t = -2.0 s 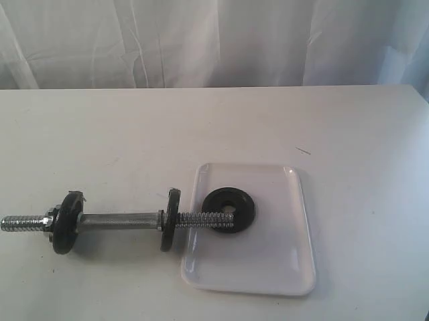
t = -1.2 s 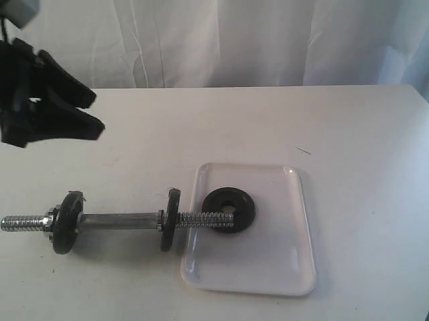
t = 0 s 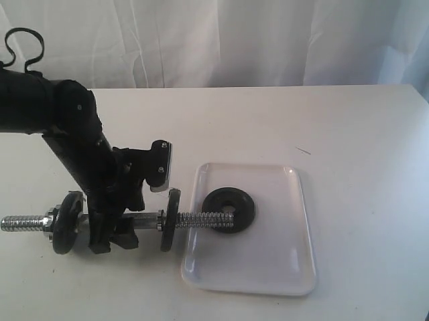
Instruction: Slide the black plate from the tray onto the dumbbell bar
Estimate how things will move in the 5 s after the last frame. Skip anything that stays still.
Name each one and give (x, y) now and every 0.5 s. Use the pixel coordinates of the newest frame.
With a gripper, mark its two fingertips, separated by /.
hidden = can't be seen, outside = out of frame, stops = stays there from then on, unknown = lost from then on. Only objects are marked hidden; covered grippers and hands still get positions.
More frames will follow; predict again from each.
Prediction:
chrome dumbbell bar with plates: (117, 221) (117, 221) (117, 221) (117, 221) (117, 221) (117, 220) (117, 217) (118, 208) (108, 225) (99, 225) (100, 223)
robot's left gripper: (136, 208)/(132, 247) (138, 208)/(137, 246) (137, 209)/(135, 247) (135, 217)/(135, 254) (135, 228)/(135, 246) (136, 227)/(136, 246) (138, 214)/(139, 233) (136, 202)/(137, 221) (126, 219)/(128, 239) (118, 215)/(122, 235) (118, 212)/(122, 233)

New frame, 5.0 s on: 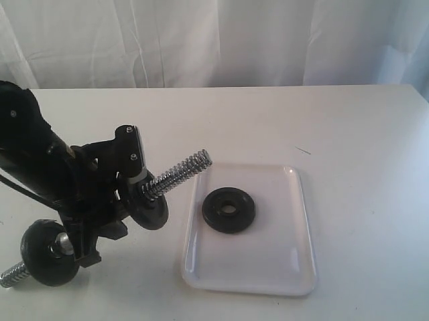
chrome dumbbell bar with plates: (100, 223) (100, 220) (99, 219) (100, 215) (86, 199) (72, 197) stops
robot's left gripper: (118, 212)/(122, 233) (118, 209)/(123, 229) (118, 207)/(125, 226) (119, 204)/(126, 222) (107, 186)/(118, 201) (81, 182)/(93, 196) stops
robot's right gripper: outside outside outside (397, 93)/(397, 93) (283, 145)/(294, 145) (219, 150)/(261, 141) (215, 156)/(257, 151) (212, 162)/(255, 141) (212, 182)/(250, 156) (205, 203)/(239, 168) (208, 207)/(242, 172)

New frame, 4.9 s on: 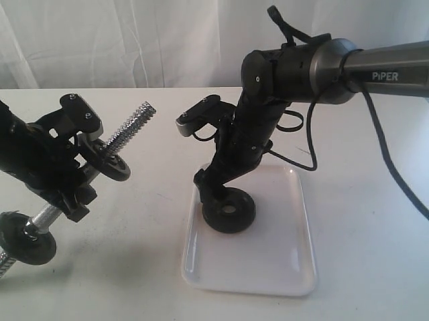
black weight plate: (229, 210) (229, 210) (228, 210) (227, 211) (228, 211) (231, 211) (234, 211) (234, 188) (230, 159) (219, 132) (204, 114)
chrome dumbbell bar with plates: (69, 197) (69, 197) (69, 197) (69, 197) (69, 197) (69, 197) (69, 197) (69, 197) (69, 198) (73, 199) (86, 199)
robot's left gripper: (81, 182)/(93, 196) (81, 182)/(93, 196) (81, 182)/(93, 196) (81, 182)/(93, 196) (81, 182)/(93, 196) (81, 182)/(93, 196) (81, 182)/(93, 196) (81, 182)/(93, 196) (81, 183)/(93, 197) (86, 186)/(97, 200) (108, 187)/(117, 201)
robot's right gripper: (207, 204)/(242, 169) (210, 222)/(244, 188) (204, 228)/(236, 190) (209, 235)/(241, 197) (214, 238)/(245, 198) (215, 234)/(250, 201) (214, 233)/(252, 201) (208, 198)/(255, 178) (197, 164)/(246, 156) (184, 114)/(228, 127) (168, 87)/(210, 112)

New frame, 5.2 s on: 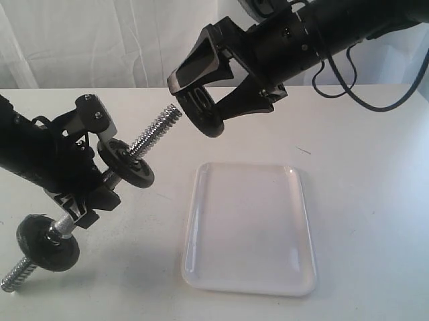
black weight plate: (199, 108) (200, 104) (200, 104) (201, 103) (201, 102) (198, 100) (196, 111) (193, 125) (190, 131) (185, 140) (185, 140)
chrome dumbbell bar with plates: (90, 199) (100, 195) (104, 194) (106, 193) (107, 192) (109, 192) (111, 192) (114, 194) (115, 195) stops
robot's left gripper: (108, 187)/(118, 201) (122, 182)/(130, 197) (123, 181)/(131, 196) (128, 179)/(136, 194) (128, 179)/(136, 195) (128, 180)/(136, 195) (133, 179)/(140, 195) (136, 181)/(141, 198) stops
robot's right gripper: (171, 87)/(212, 112) (177, 82)/(211, 114) (177, 82)/(211, 114) (176, 81)/(211, 113) (176, 80)/(211, 112) (172, 77)/(208, 110) (172, 85)/(211, 119) (162, 111)/(206, 136) (162, 113)/(206, 138) (155, 125)/(202, 146) (156, 126)/(202, 145)

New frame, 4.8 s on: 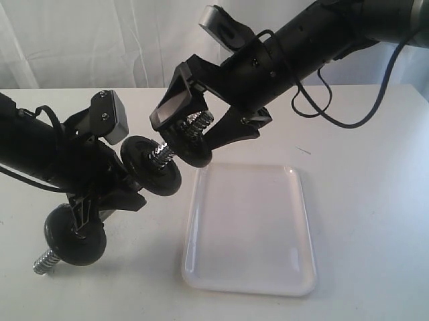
black weight plate: (185, 140) (185, 140) (185, 140) (185, 140) (179, 145) (153, 164) (152, 165) (148, 152) (143, 139) (141, 135) (135, 148)
chrome dumbbell bar with plates: (116, 197) (116, 197) (116, 197) (116, 197) (115, 197) (110, 198) (109, 199) (107, 194) (105, 188) (111, 195) (116, 205)
robot's left gripper: (137, 184)/(142, 201) (137, 184)/(142, 201) (137, 184)/(142, 201) (137, 184)/(142, 201) (137, 184)/(142, 201) (130, 189)/(134, 208) (129, 188)/(133, 207) (128, 180)/(134, 197) (123, 169)/(133, 182) (127, 174)/(142, 178) (124, 187)/(141, 184)
robot's right gripper: (156, 126)/(202, 145) (156, 126)/(202, 145) (156, 126)/(202, 145) (156, 127)/(202, 144) (156, 126)/(202, 145) (153, 128)/(203, 147) (191, 102)/(240, 108) (209, 89)/(255, 88) (290, 65)/(290, 65) stops

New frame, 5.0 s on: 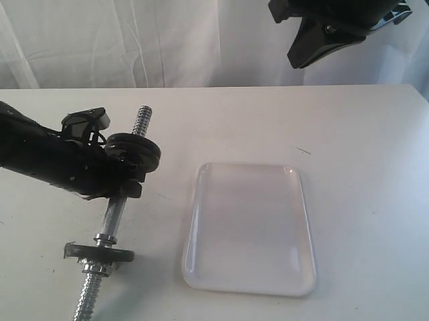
black weight plate: (134, 149) (135, 158) (136, 163) (136, 164) (136, 166) (137, 166) (152, 166) (155, 165) stops
chrome dumbbell bar with plates: (116, 206) (115, 209) (115, 211) (115, 211) (115, 211) (116, 212) (132, 213) stops
robot's left gripper: (125, 187)/(142, 185) (125, 190)/(142, 185) (125, 196)/(142, 191) (125, 196)/(142, 191) (125, 198)/(142, 193) (126, 198)/(143, 193) (131, 189)/(151, 181) (134, 189)/(150, 182) stops

